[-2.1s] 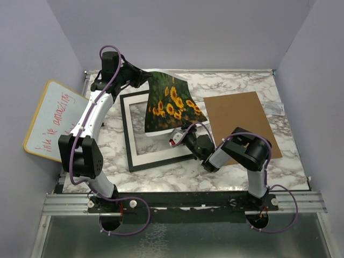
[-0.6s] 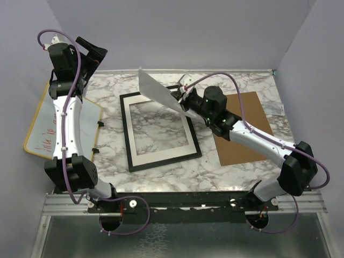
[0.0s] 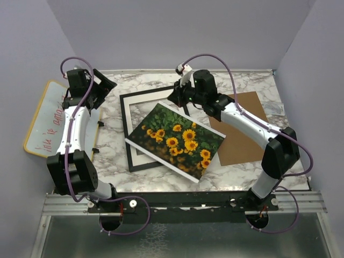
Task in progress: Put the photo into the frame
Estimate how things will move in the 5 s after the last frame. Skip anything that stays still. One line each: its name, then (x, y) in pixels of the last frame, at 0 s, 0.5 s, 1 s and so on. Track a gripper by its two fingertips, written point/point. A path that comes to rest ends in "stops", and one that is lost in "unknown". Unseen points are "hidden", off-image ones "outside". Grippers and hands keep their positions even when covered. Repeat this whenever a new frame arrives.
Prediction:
sunflower photo: (175, 141) (175, 142) (175, 142) (176, 140) (177, 138) (177, 138) (174, 134) (167, 125) (157, 115) (150, 105) (145, 99)
robot's left gripper: (104, 98)/(115, 84) (107, 119)/(119, 105) (109, 123)/(121, 111) (108, 129)/(122, 118) (108, 129)/(121, 118) (107, 127)/(121, 116) (96, 102)/(110, 90) (96, 100)/(110, 87) (96, 99)/(110, 86) (93, 99)/(106, 86) (89, 102)/(102, 88)
robot's right gripper: (168, 98)/(168, 98) (169, 125)/(179, 117) (173, 169)/(182, 155) (180, 172)/(190, 160) (188, 164)/(192, 157) (183, 166)/(183, 166) (167, 156)/(167, 156) (162, 119)/(162, 119) (162, 103)/(162, 103) (155, 83)/(155, 83) (149, 77)/(149, 77)

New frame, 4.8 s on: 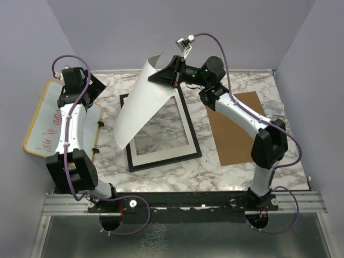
sunflower photo: (146, 99) (148, 105) (153, 115) (157, 122) (160, 122) (159, 123) (159, 123) (158, 123) (158, 122) (160, 122) (160, 125)
robot's left gripper: (89, 101)/(102, 87) (90, 104)/(103, 89) (95, 109)/(107, 95) (104, 119)/(116, 106) (114, 123)/(123, 111) (115, 125)/(125, 114) stops
robot's right gripper: (149, 78)/(149, 78) (162, 100)/(162, 100) (176, 115)/(176, 115) (185, 119)/(185, 119) (189, 125)/(189, 125) (181, 126)/(181, 126) (177, 125)/(182, 130) (178, 131)/(178, 131) (175, 127)/(175, 127) (174, 126)/(174, 126) (176, 137)/(176, 138)

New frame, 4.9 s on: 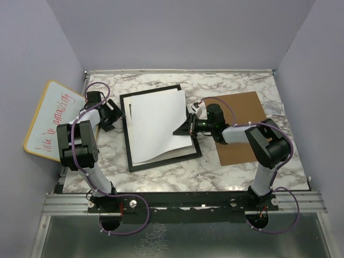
robot's left gripper: (115, 126)/(125, 116) (115, 126)/(125, 115) (114, 125)/(124, 115) (115, 123)/(124, 115) (118, 119)/(124, 113) (118, 119)/(124, 113) (119, 118)/(123, 113) (119, 118)/(123, 113) (118, 118)/(123, 113) (115, 117)/(123, 108) (117, 118)/(125, 109)
robot's right gripper: (174, 133)/(174, 134) (176, 136)/(177, 136) (180, 141)/(180, 141) (180, 139)/(180, 139) (179, 139)/(179, 139) (179, 137)/(179, 137) (177, 137)/(178, 137) (177, 138)/(177, 138) (176, 138)/(176, 138) (178, 141)/(178, 141) (175, 143)/(176, 143)

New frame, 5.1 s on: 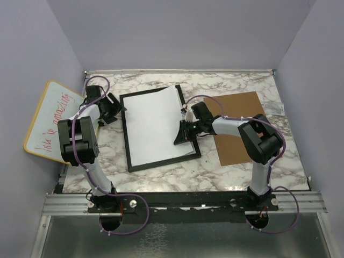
brown backing board: (242, 127) (242, 127) (242, 127) (242, 127) (242, 127) (241, 127) (238, 127) (234, 127) (227, 127) (213, 124) (211, 123)
robot's left gripper: (117, 118)/(126, 109) (117, 119)/(126, 109) (116, 118)/(126, 108) (123, 110)/(134, 102) (182, 114)/(196, 110) (202, 131)/(218, 128) (206, 127)/(220, 124) (204, 125)/(215, 122) (201, 124)/(212, 122) (204, 125)/(215, 122) (181, 114)/(195, 113)
robot's right gripper: (175, 143)/(176, 144) (175, 137)/(184, 137) (188, 127)/(200, 127) (220, 112)/(232, 117) (262, 115)/(273, 128) (264, 122)/(275, 134) (258, 123)/(267, 135) (255, 124)/(264, 135) (252, 124)/(260, 136) (235, 129)/(240, 141) (236, 133)/(243, 145)

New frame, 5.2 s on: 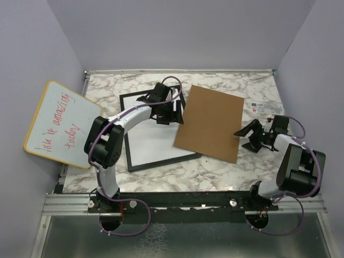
brown backing board: (210, 123) (210, 123) (210, 123) (210, 123) (209, 120) (204, 101) (201, 67) (202, 48) (199, 48) (193, 48) (188, 64)
robot's left gripper: (170, 124)/(183, 123) (171, 133)/(182, 132) (175, 138)/(182, 136) (180, 140)/(184, 138) (187, 137)/(190, 135) (186, 122)/(186, 122) (184, 87)/(184, 87) (183, 74)/(183, 74) (180, 79)/(180, 79) (175, 81)/(175, 81) (172, 84)/(172, 84)
robot's right gripper: (235, 134)/(243, 145) (234, 135)/(241, 146) (234, 136)/(241, 147) (233, 137)/(238, 147) (229, 138)/(233, 148) (231, 133)/(236, 144) (235, 96)/(236, 106) (240, 68)/(236, 78) (234, 64)/(232, 69) (227, 65)/(225, 68) (221, 67)/(220, 69)

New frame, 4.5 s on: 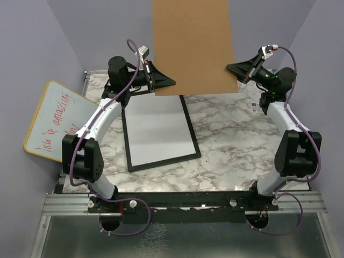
brown backing board: (193, 47) (188, 63) (183, 79) (177, 95) (171, 104) (166, 114) (160, 123) stops
robot's left gripper: (175, 81)/(175, 81) (172, 83)/(172, 83) (156, 94)/(158, 85) (121, 106)/(131, 96) (111, 129)/(120, 121) (116, 129)/(121, 123) (118, 127)/(122, 123) (118, 127)/(122, 123) (118, 127)/(123, 122) (117, 128)/(124, 121) (116, 129)/(125, 120)
robot's right gripper: (227, 65)/(226, 67) (221, 67)/(220, 69) (216, 80)/(215, 81) (205, 104)/(205, 104) (186, 122)/(186, 122) (185, 123)/(185, 123) (184, 130)/(184, 130) (183, 129)/(183, 129) (182, 131)/(184, 132) (182, 126)/(189, 130) (188, 127)/(197, 129)

